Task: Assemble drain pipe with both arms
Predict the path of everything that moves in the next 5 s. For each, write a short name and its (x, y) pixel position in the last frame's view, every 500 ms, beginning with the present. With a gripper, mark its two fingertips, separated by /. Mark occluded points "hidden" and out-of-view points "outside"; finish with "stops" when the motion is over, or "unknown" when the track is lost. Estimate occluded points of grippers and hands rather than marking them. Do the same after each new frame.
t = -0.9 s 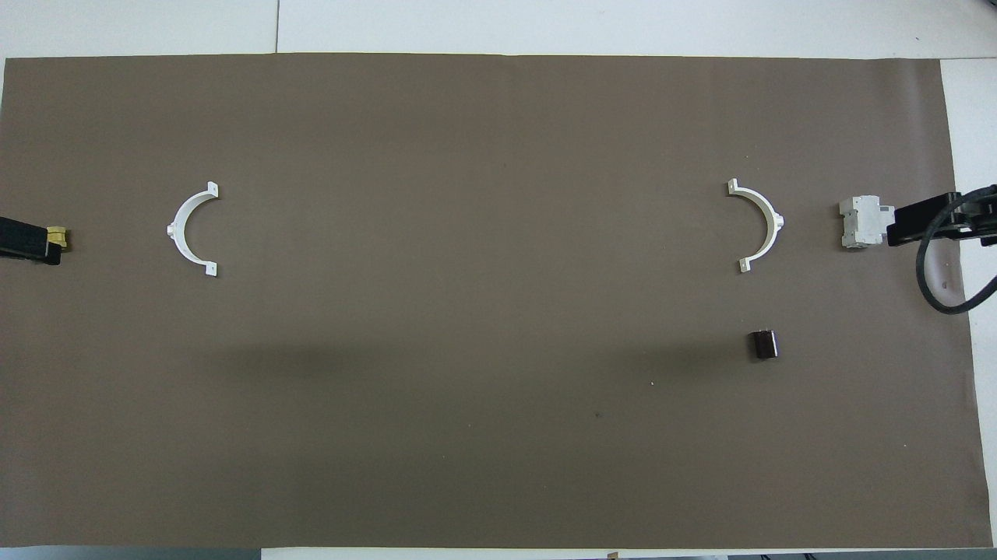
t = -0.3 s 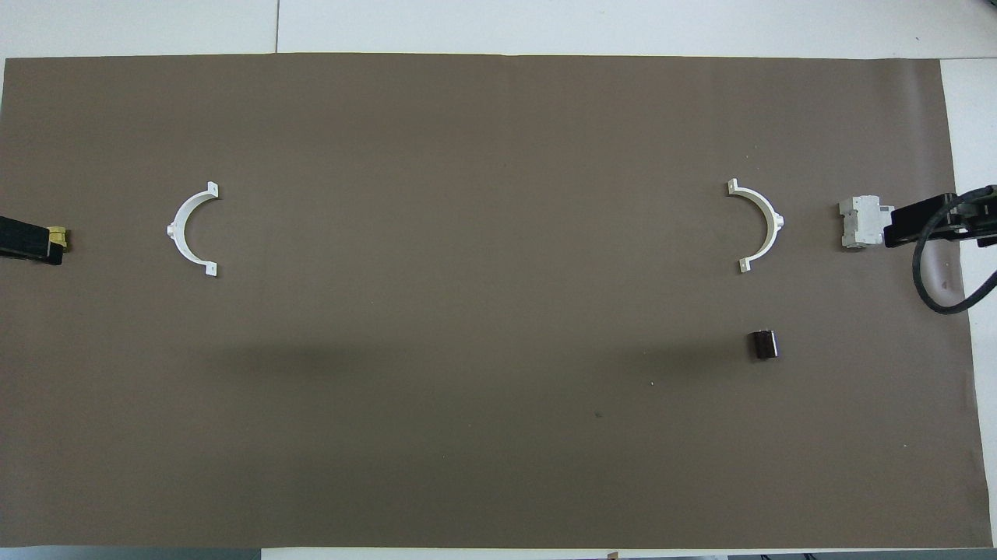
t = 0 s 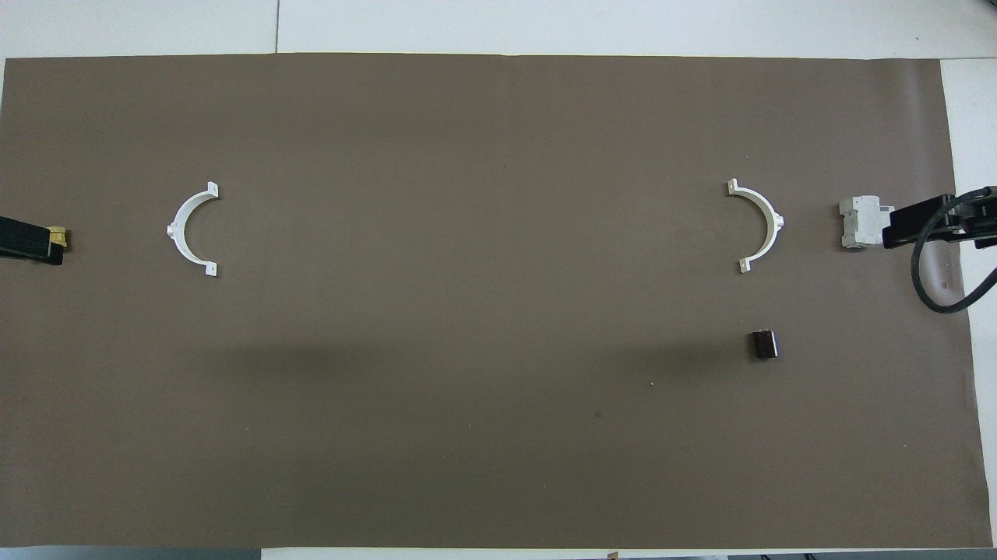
white half-ring pipe clamp: (193, 229) (193, 229) (193, 229) (193, 229) (193, 228) (193, 224) (190, 221) (204, 215) (291, 224) (373, 232) (420, 242)
white half-ring pipe clamp: (757, 226) (757, 226) (757, 226) (757, 226) (753, 223) (714, 200) (588, 210) (499, 247) (488, 254) stops
robot's left gripper: (50, 254)/outside (76, 242)/outside (134, 227)/(68, 230) (181, 221)/(127, 223) (185, 222)/(155, 223) (179, 223)/(166, 224) (166, 220)/(153, 221) (185, 215)/(172, 215) (283, 222)/(270, 222) (365, 222)/(352, 223) (411, 235)/(398, 235)
robot's right gripper: (975, 232)/(889, 233) (875, 186)/(807, 194) (803, 199)/(753, 210) (789, 214)/(754, 221) (778, 217)/(759, 221) (742, 194)/(730, 196) (540, 230)/(527, 231) (520, 242)/(509, 244) (515, 245)/(492, 249) (612, 197)/(548, 200) (857, 196)/(775, 194)

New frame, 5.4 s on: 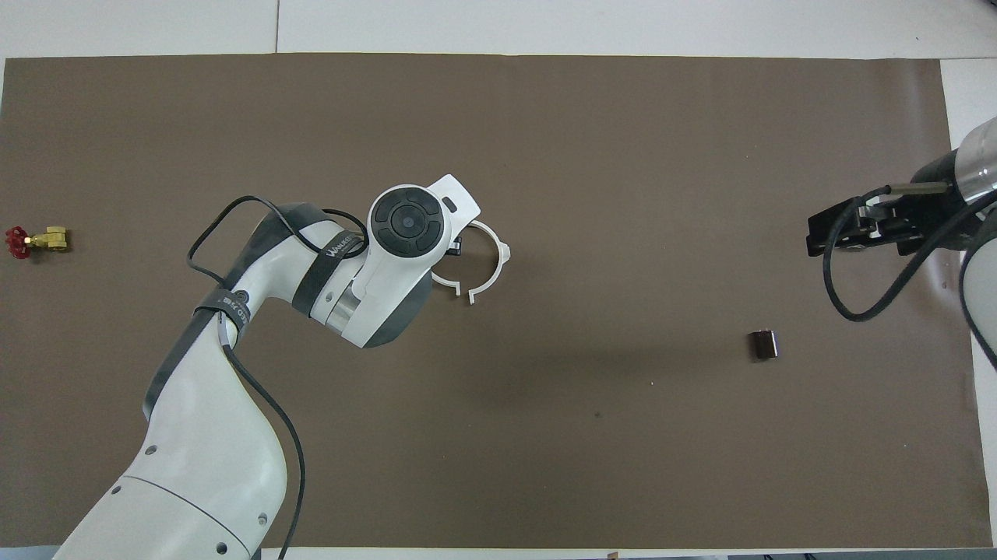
robot's left gripper: (421, 244)/(408, 243) (426, 249)/(414, 248) (426, 249)/(414, 248) (431, 251)/(419, 250) (434, 252)/(415, 250) (438, 239)/(383, 236) (315, 208)/(251, 214) (202, 219)/(136, 223) (124, 222)/(49, 230) (78, 240)/outside (36, 248)/outside
robot's right gripper: (900, 241)/(815, 243) (910, 254)/(826, 254) (912, 250)/(830, 248) (914, 247)/(831, 245) (947, 245)/(864, 241) (948, 244)/(865, 241) (956, 243)/(873, 242) (955, 238)/(871, 239) (957, 236)/(873, 237) stops

